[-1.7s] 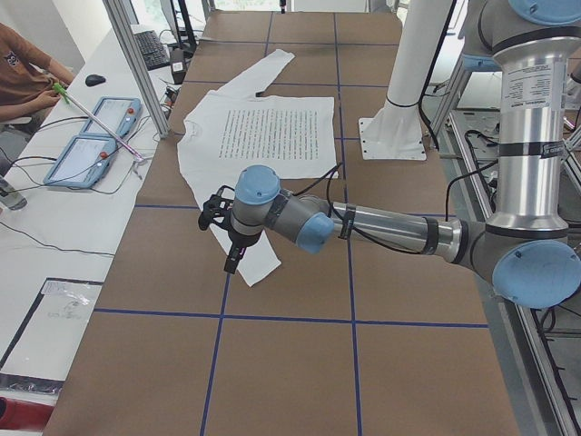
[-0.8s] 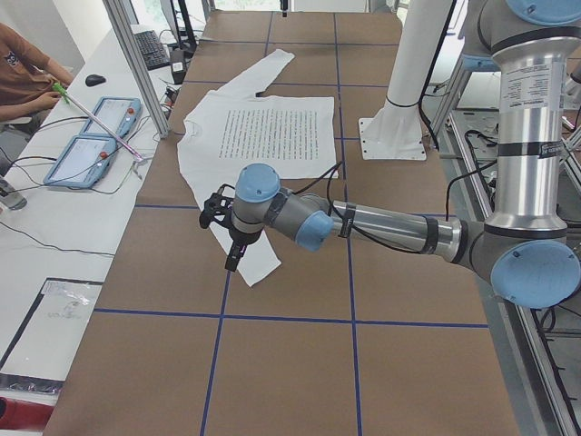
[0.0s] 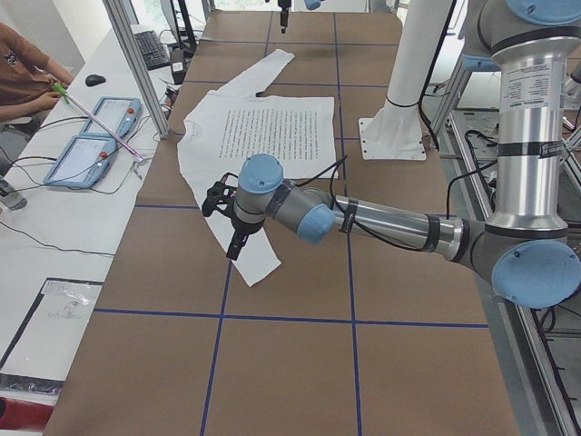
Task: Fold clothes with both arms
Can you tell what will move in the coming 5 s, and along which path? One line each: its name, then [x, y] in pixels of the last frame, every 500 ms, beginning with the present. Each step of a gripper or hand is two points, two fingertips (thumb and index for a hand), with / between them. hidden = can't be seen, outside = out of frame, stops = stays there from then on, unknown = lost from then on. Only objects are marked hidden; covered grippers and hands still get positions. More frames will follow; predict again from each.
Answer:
robot's left gripper: [234, 255]/[247, 228] [235, 253]/[248, 226] [236, 253]/[249, 226] [236, 253]/[249, 226] [237, 254]/[249, 227] [237, 253]/[249, 226] [236, 251]/[249, 223] [234, 247]/[248, 220] [233, 245]/[247, 218] stops
robot's right gripper: [283, 34]/[285, 28] [286, 44]/[290, 38] [284, 52]/[291, 46] [285, 58]/[292, 53] [287, 58]/[292, 55] [289, 57]/[290, 57] [283, 56]/[283, 56] [256, 67]/[256, 67] [236, 101]/[236, 100] [243, 137]/[243, 136] [243, 144]/[244, 144]

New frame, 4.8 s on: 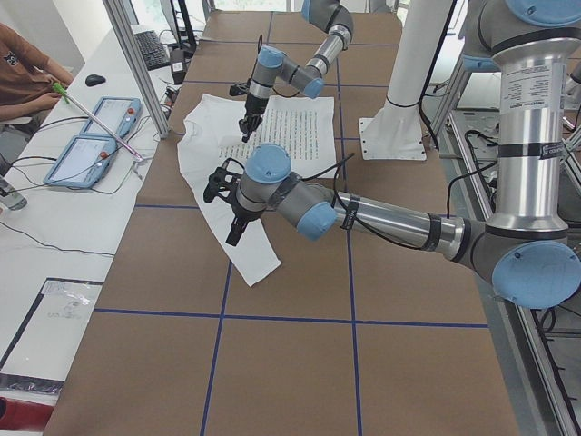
white long-sleeved printed shirt: [251, 153] [251, 153] [251, 153] [251, 153] [251, 153] [251, 153] [251, 153] [251, 151] [252, 149] [253, 142] [255, 136]
robot's left gripper: [231, 240]/[244, 212] [227, 256]/[238, 229] [226, 261]/[235, 236] [236, 274]/[243, 251] [241, 284]/[246, 263] [247, 288]/[252, 270] [252, 288]/[254, 277] [251, 270]/[251, 270] [252, 216]/[252, 215] [256, 140]/[256, 140] [246, 87]/[246, 87]
robot's right gripper: [244, 142]/[244, 142] [240, 145]/[245, 143] [233, 135]/[246, 132] [224, 99]/[238, 99] [228, 81]/[242, 82] [229, 80]/[242, 80] [228, 79]/[242, 80] [228, 79]/[242, 80] [231, 75]/[244, 75] [237, 67]/[246, 64] [244, 55]/[252, 51]

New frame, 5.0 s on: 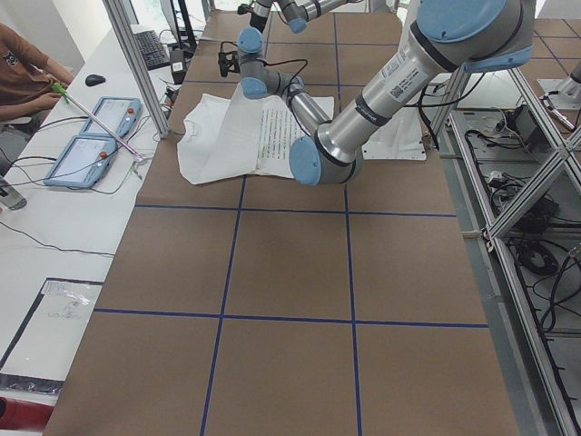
robot's left gripper: [246, 85]/[246, 85] [253, 79]/[253, 79] [253, 79]/[253, 79] [256, 78]/[255, 73] [265, 75]/[263, 58] [278, 84]/[277, 68] [285, 92]/[284, 77] [285, 95]/[285, 80] [285, 97]/[285, 82] stops
robot's right gripper: [245, 54]/[252, 50] [248, 47]/[255, 43] [249, 47]/[255, 43] [249, 47]/[256, 43] [266, 48]/[273, 46] [291, 58]/[299, 57] [307, 80]/[317, 78] [318, 95]/[328, 91] [325, 99]/[335, 94] [328, 101]/[336, 96] [329, 102]/[336, 98]

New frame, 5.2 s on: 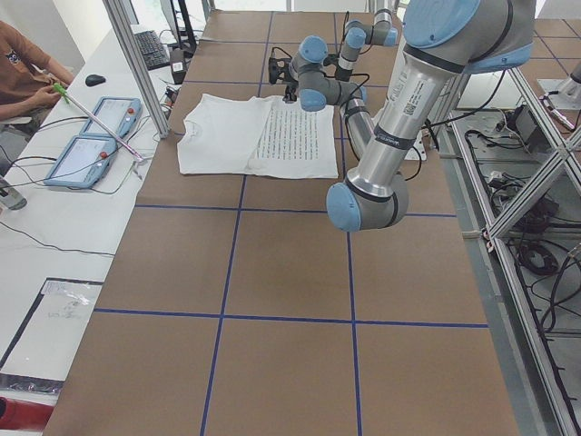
white long-sleeved printed shirt: [258, 136] [258, 136] [258, 136] [258, 136] [259, 135] [259, 135] [260, 135] [267, 134] [276, 133] [279, 133] [270, 133]
hand on the left: [53, 87]/[60, 94] outside outside outside [54, 73]/[62, 79] outside outside outside outside outside outside
hand on the right: [66, 83]/[71, 86] [66, 83]/[71, 86] [66, 81]/[70, 85] [63, 75]/[68, 82] [61, 70]/[66, 79] outside outside outside outside outside outside
robot's left gripper: [284, 100]/[284, 85] [285, 104]/[284, 88] [302, 147]/[299, 133] [322, 173]/[317, 161] [334, 177]/[330, 167] [339, 177]/[335, 169] [338, 175]/[337, 173] [339, 166]/[339, 166] [360, 151]/[360, 151] [366, 143]/[366, 143] [338, 132]/[338, 132]
robot's right gripper: [331, 101]/[334, 99] [333, 98]/[333, 98] [334, 93]/[334, 93] [335, 91]/[335, 91] [335, 91]/[335, 91] [335, 91]/[335, 91] [335, 91]/[335, 91] [338, 92]/[338, 92] [351, 94]/[351, 93] [358, 85]/[358, 85] [334, 71]/[334, 71]

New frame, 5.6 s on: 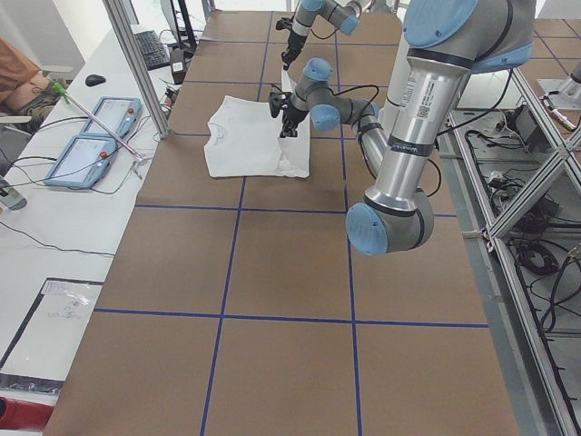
white long-sleeved printed shirt: [260, 134] [255, 134] [251, 134] [250, 134] stops
robot's left gripper: [282, 137]/[282, 137] [249, 146]/[249, 146] [234, 157]/[234, 157] [223, 159]/[223, 159] [221, 164]/[221, 164] [221, 169]/[221, 168] [223, 178]/[223, 170] stops
robot's right gripper: [285, 71]/[285, 71] [256, 74]/[256, 74] [241, 86]/[241, 86] [234, 88]/[234, 88] [230, 90]/[230, 90] [228, 93]/[228, 92] [224, 92]/[232, 88] [254, 91]/[263, 88] [278, 97]/[289, 95] [280, 100]/[290, 98] [283, 100]/[285, 99]

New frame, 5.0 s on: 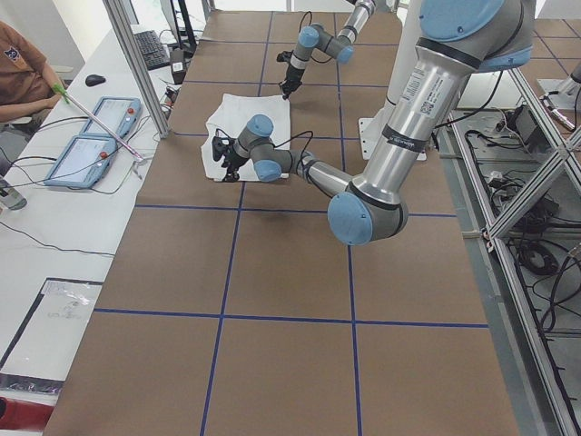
white long-sleeved printed shirt: [247, 137] [261, 129] [280, 125] [300, 121] [318, 117] [318, 117] [318, 117] [315, 118] [305, 122] [291, 128] [277, 135]
robot's left gripper: [224, 181]/[223, 168] [227, 171]/[226, 158] [259, 140]/[256, 122] [298, 124]/[291, 103] [320, 132]/[311, 115] [321, 153]/[312, 139] [320, 159]/[313, 150] [313, 156]/[313, 156] [277, 157]/[277, 157] [224, 155]/[223, 155] [215, 151]/[214, 140]
robot's right gripper: [283, 99]/[285, 99] [304, 92]/[304, 92] [351, 89]/[351, 89] [374, 91]/[377, 87] [329, 84]/[342, 76] [289, 73]/[303, 69] [281, 72]/[295, 70] [280, 73]/[295, 70] [280, 73]/[294, 71] [281, 75]/[295, 72] [285, 85]/[298, 82]

